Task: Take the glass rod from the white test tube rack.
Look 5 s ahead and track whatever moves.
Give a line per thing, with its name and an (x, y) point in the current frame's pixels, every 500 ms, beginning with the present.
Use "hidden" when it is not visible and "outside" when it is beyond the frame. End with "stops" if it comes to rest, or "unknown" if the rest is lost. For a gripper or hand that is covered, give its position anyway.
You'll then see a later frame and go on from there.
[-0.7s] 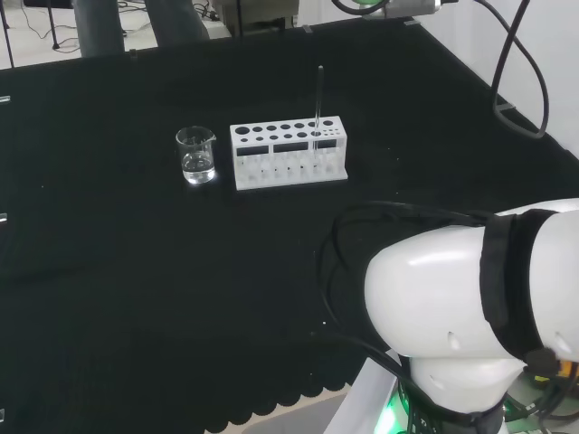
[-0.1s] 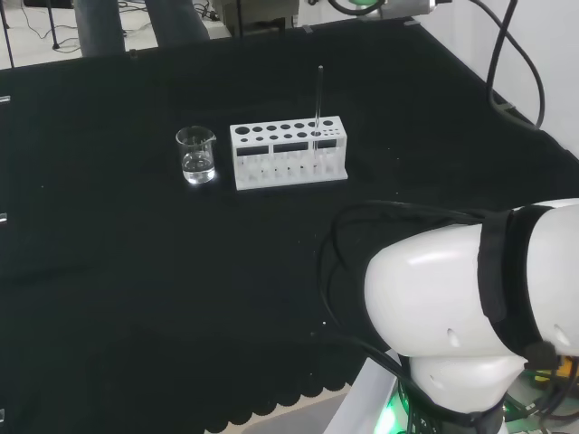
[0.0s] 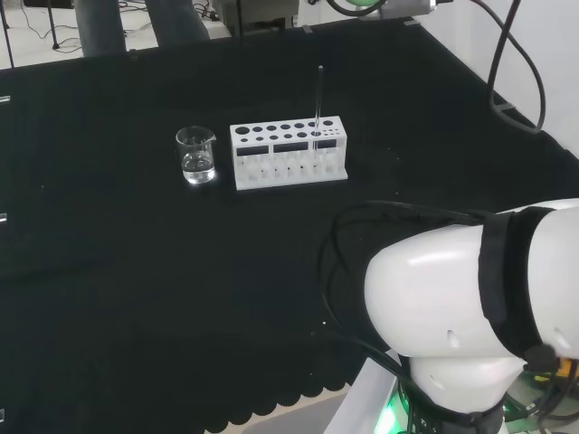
robot's hand: outside outside outside outside outside outside outside (321, 21) (324, 39) (320, 58) (313, 90)

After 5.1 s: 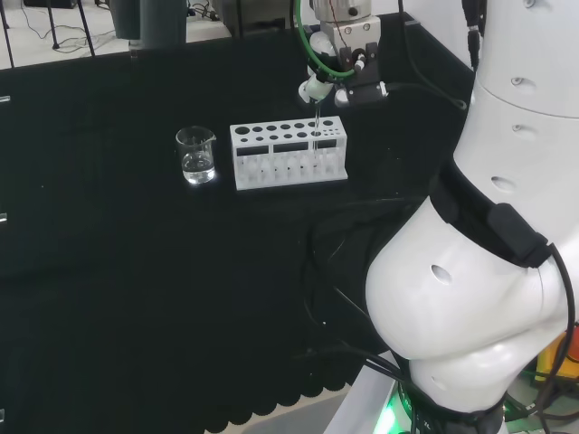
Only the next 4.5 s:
clear glass rod: (318, 118) (318, 118) (322, 118) (322, 118) (321, 118) (322, 118) (322, 118) (318, 113) (311, 102) (320, 82)
robot's hand: (316, 94) (322, 85) (322, 82) (317, 83) (314, 80) (317, 80) (326, 85) (325, 86) (311, 68) (325, 51)

